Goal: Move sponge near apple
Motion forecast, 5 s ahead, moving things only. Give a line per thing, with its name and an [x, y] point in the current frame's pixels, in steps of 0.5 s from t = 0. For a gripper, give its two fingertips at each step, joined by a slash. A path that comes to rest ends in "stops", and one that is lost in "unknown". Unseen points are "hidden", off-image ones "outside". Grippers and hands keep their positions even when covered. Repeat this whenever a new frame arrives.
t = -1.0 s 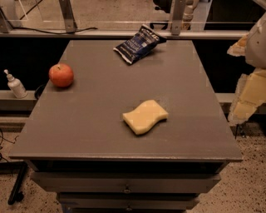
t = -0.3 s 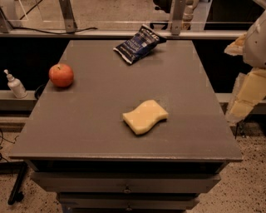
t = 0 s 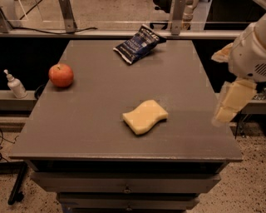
yellow sponge: [145, 117] [145, 117] [145, 116] [143, 113] [140, 104] [134, 96] [128, 88] [117, 85] [97, 80] [87, 83] [84, 85]
robot gripper: [217, 123]/[212, 58] [182, 124]/[182, 67] [162, 125]/[164, 76] [151, 124]/[153, 87] [147, 114]/[145, 94] [141, 106]/[140, 87] [135, 98]/[134, 80] [124, 95]/[123, 77] [103, 89]/[104, 73] [93, 92]/[94, 75] [89, 94]/[90, 77]

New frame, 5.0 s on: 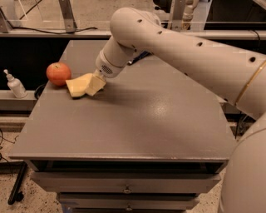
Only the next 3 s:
robot gripper: [89, 94]/[90, 77] [88, 94]/[90, 76] [88, 94]/[90, 74] [87, 95]/[93, 66] [85, 97]/[96, 58] [102, 91]/[117, 47] [134, 87]/[147, 45]

